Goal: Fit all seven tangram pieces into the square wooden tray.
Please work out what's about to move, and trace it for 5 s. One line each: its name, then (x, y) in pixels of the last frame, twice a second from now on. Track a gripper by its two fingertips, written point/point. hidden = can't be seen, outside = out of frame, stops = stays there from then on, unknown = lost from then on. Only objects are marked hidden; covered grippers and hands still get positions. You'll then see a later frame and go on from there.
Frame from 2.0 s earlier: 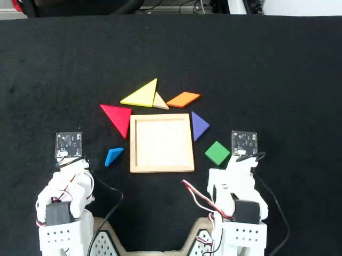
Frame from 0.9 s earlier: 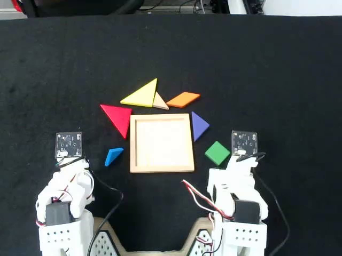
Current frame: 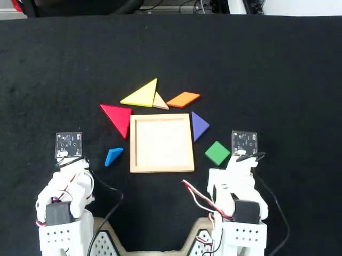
left gripper: (75, 160)/(79, 160) (75, 160)/(79, 160) (74, 158)/(78, 158) (77, 146)/(86, 144) (84, 128)/(100, 123) (91, 109)/(114, 102) (101, 114)/(127, 100) (106, 115)/(131, 100) (107, 114)/(133, 104) (107, 113)/(135, 108) (108, 112)/(137, 110)
right gripper: (233, 159)/(237, 159) (233, 159)/(237, 159) (226, 158)/(230, 158) (218, 149)/(222, 148) (211, 133)/(215, 132) (203, 118)/(208, 117) (201, 120)/(205, 119) (200, 123)/(204, 121) stops

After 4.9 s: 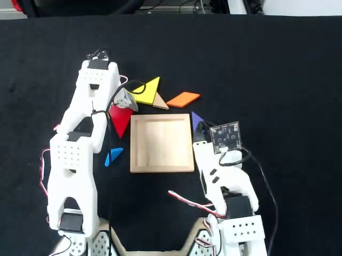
large red triangle: (120, 117) (120, 117) (121, 118) (122, 117) (122, 117) (121, 116) (119, 110) (121, 111) (122, 114) stops
left gripper: (108, 113)/(137, 110) (108, 112)/(137, 109) (110, 116)/(133, 109) (111, 113)/(141, 117) (111, 113)/(140, 117) (111, 113)/(139, 117) (109, 106)/(137, 110) (109, 104)/(140, 109) (107, 107)/(139, 110) (108, 111)/(139, 114) (111, 113)/(139, 115)

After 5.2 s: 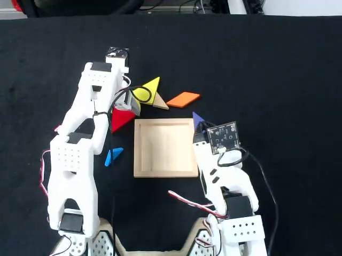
large red triangle: (121, 114) (120, 115) (120, 116) (120, 115) (118, 114) (116, 116) (114, 118) stops
left gripper: (111, 113)/(138, 115) (110, 111)/(137, 115) (110, 110)/(136, 116) (110, 109)/(137, 119) (109, 107)/(135, 118) (104, 103)/(131, 115) (99, 99)/(126, 111) (90, 68)/(112, 74) (56, 49)/(77, 56) (82, 93)/(104, 112) (97, 107)/(118, 130)

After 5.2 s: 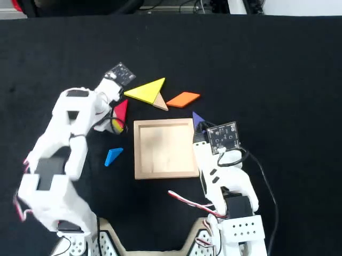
large red triangle: (114, 118) (113, 117) (113, 116) (113, 115) (113, 115) (113, 116) (124, 124) (142, 138) (153, 147) stops
left gripper: (100, 108)/(120, 132) (103, 108)/(123, 129) (106, 108)/(125, 127) (110, 108)/(128, 124) (110, 108)/(128, 125) (110, 108)/(126, 125) (120, 118)/(137, 131) (134, 132)/(158, 140) (144, 142)/(171, 147) (142, 141)/(169, 145) (147, 136)/(176, 140)
right gripper: (200, 123)/(204, 122) (200, 123)/(204, 122) (200, 123)/(204, 122) (200, 123)/(204, 122) (200, 123)/(204, 122) (200, 123)/(204, 122) (206, 122)/(211, 120) (217, 119)/(221, 118) (222, 118)/(226, 117) (219, 118)/(223, 117) (224, 118)/(229, 118)

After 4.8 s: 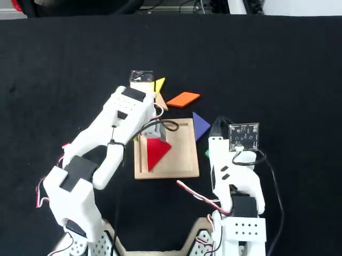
large red triangle: (156, 148) (156, 148) (151, 148) (143, 148) (142, 146) stops
square wooden tray: (166, 149) (166, 149) (164, 148) (161, 147) stops
left gripper: (135, 139)/(165, 141) (156, 137)/(183, 144) (151, 141)/(176, 150) (138, 130)/(162, 139) (132, 109)/(156, 117) (124, 105)/(146, 113) (116, 102)/(136, 109) (107, 98)/(126, 104) (98, 93)/(116, 96) (89, 88)/(106, 88) (89, 74)/(105, 71)
right gripper: (218, 118)/(222, 117) (231, 118)/(235, 118) (232, 118)/(236, 118) (226, 117)/(230, 117) (225, 117)/(229, 117) (223, 117)/(227, 117) (221, 117)/(225, 117) (219, 117)/(223, 116) (216, 116)/(220, 115) (213, 115)/(217, 114) (201, 98)/(211, 95)

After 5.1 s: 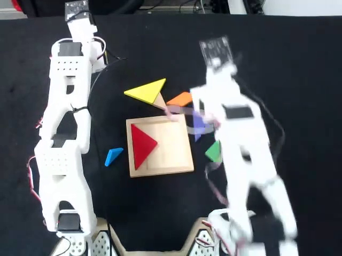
large yellow triangle: (148, 92) (148, 92) (148, 92) (148, 92) hidden (137, 82) hidden hidden (141, 84) (144, 89) (173, 104)
small beige triangle: (160, 103) (160, 103) (160, 103) (160, 103) (142, 113) (130, 120) stops
orange parallelogram: (183, 100) (184, 101) (186, 105) (192, 107) (195, 109) stops
left gripper: (90, 70)/(106, 67) (95, 72)/(109, 65) (100, 69)/(115, 62) (81, 74)/(95, 68) (67, 77)/(81, 70) (64, 80)/(77, 73) stops
right gripper: (199, 93)/(209, 91) (186, 92)/(203, 86) (185, 100)/(206, 91) (179, 102)/(199, 91) (151, 113)/(172, 97) (134, 107)/(153, 89) (134, 103)/(151, 85) (134, 100)/(152, 83) (134, 94)/(153, 81) (137, 97)/(155, 84) (159, 110)/(178, 96)

